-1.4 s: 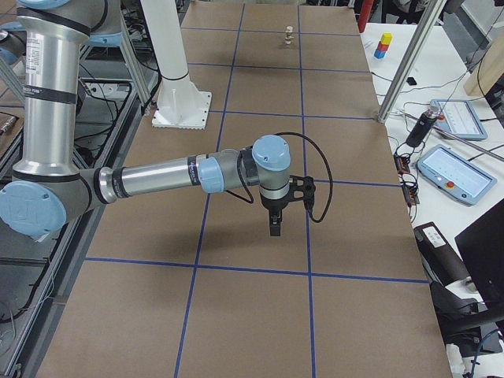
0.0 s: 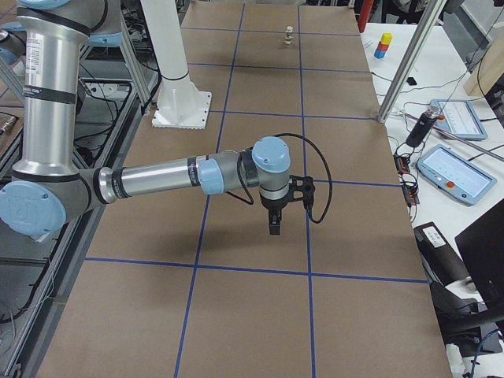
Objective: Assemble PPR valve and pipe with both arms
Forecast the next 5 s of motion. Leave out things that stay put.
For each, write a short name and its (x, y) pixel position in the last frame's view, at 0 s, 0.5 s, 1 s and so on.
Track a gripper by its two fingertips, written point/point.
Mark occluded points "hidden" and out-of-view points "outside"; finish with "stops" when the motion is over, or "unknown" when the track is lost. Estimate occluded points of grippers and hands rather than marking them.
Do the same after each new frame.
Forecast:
white PPR valve: (289, 35) (289, 35) (289, 35) (289, 35) (289, 35) (289, 35) (289, 35) (289, 35) (292, 45) (291, 71) (288, 89)
robot's left gripper: outside outside (287, 4)/(285, 10) (289, 14)/(287, 21) (288, 22)/(286, 29) (288, 25)/(287, 32) (290, 28)/(289, 33) (290, 29)/(290, 33) (296, 29)/(297, 32) (290, 61)/(291, 65) (290, 88)/(291, 93)

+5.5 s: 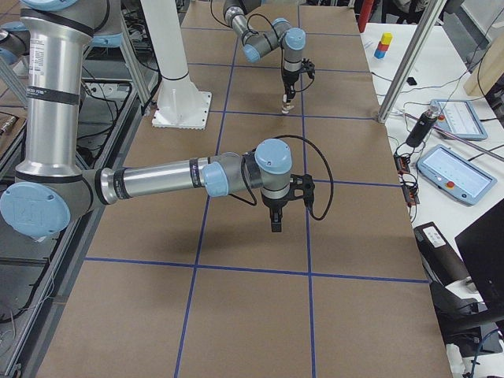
robot's left gripper: (286, 97)/(287, 102) (285, 98)/(286, 103) (284, 99)/(286, 104) (284, 99)/(285, 104) (283, 100)/(285, 105) (283, 100)/(285, 105) (283, 99)/(285, 106) (282, 92)/(286, 104) (276, 66)/(277, 75) (277, 43)/(276, 53) (276, 40)/(276, 49)
robot's right gripper: (276, 202)/(277, 227) (276, 202)/(277, 227) (276, 202)/(277, 227) (276, 202)/(277, 227) (276, 202)/(277, 228) (276, 202)/(277, 227) (276, 202)/(277, 227) (275, 198)/(277, 223) (275, 180)/(276, 203) (270, 166)/(267, 185) (269, 169)/(266, 187)

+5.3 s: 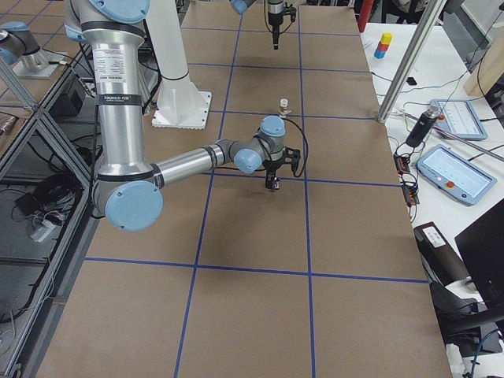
short metal pipe fitting: (276, 184) (276, 184) (276, 184) (276, 184) (279, 180) (282, 176) (285, 161) (288, 130) (285, 110) (283, 96) (282, 95)
robot's left gripper: (276, 40)/(275, 49) (276, 40)/(275, 49) (276, 40)/(275, 49) (276, 40)/(275, 49) (276, 40)/(275, 49) (276, 40)/(275, 49) (277, 37)/(276, 46) (282, 24)/(278, 33) (287, 19)/(282, 26) stops
robot's right gripper: (273, 172)/(270, 188) (274, 174)/(271, 188) (276, 174)/(273, 186) (276, 174)/(274, 186) (277, 176)/(275, 186) (279, 178)/(278, 183) (289, 157)/(288, 162) (289, 125)/(288, 130) (285, 101)/(283, 105) (285, 93)/(282, 97) (285, 91)/(282, 94)

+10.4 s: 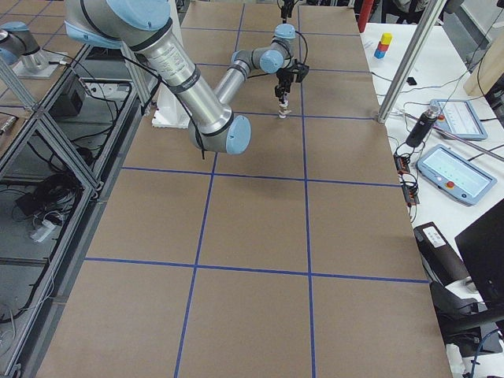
robot's left gripper: (289, 18)/(284, 24) (289, 18)/(284, 24) (290, 13)/(285, 19) (288, 2)/(284, 8) outside outside stops
robot's right gripper: (287, 94)/(281, 101) (288, 90)/(280, 101) (286, 101)/(278, 115) (284, 145)/(280, 161) (281, 188)/(281, 210) (280, 201)/(280, 225) (279, 200)/(280, 225) (279, 202)/(280, 227) (278, 206)/(278, 232) (279, 210)/(279, 236) (279, 211)/(279, 236)

